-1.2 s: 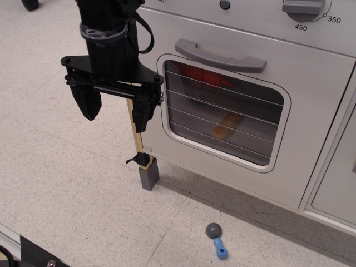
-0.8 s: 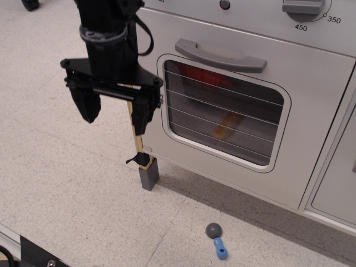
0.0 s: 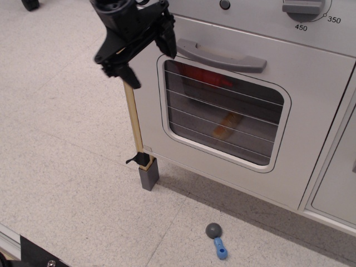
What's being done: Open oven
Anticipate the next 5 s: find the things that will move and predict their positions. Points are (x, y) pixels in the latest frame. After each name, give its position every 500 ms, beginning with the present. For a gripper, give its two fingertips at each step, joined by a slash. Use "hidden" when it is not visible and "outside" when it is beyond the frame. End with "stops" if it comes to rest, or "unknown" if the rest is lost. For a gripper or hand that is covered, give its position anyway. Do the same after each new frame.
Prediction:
white oven door with window: (229, 105) (229, 105) (229, 105) (222, 119) (216, 132) (206, 139) (204, 141) (198, 145) (180, 153) (134, 160) (95, 158)
black robot gripper: (137, 88)/(173, 58) (170, 75)/(193, 42) (198, 81)/(220, 47) (183, 99)/(207, 64) (167, 117)/(195, 81) (146, 109)/(179, 74) (192, 88)/(229, 53) (188, 120)/(231, 88) (157, 145)/(208, 120) (83, 145)/(138, 134) (28, 131)/(78, 134)

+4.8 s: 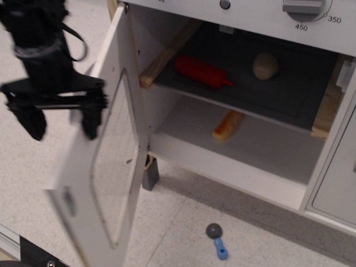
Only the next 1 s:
white oven door with window: (104, 160) (83, 154) (78, 152)
black robot gripper: (38, 140)/(91, 139) (13, 119)/(59, 126) (10, 100)/(60, 103)

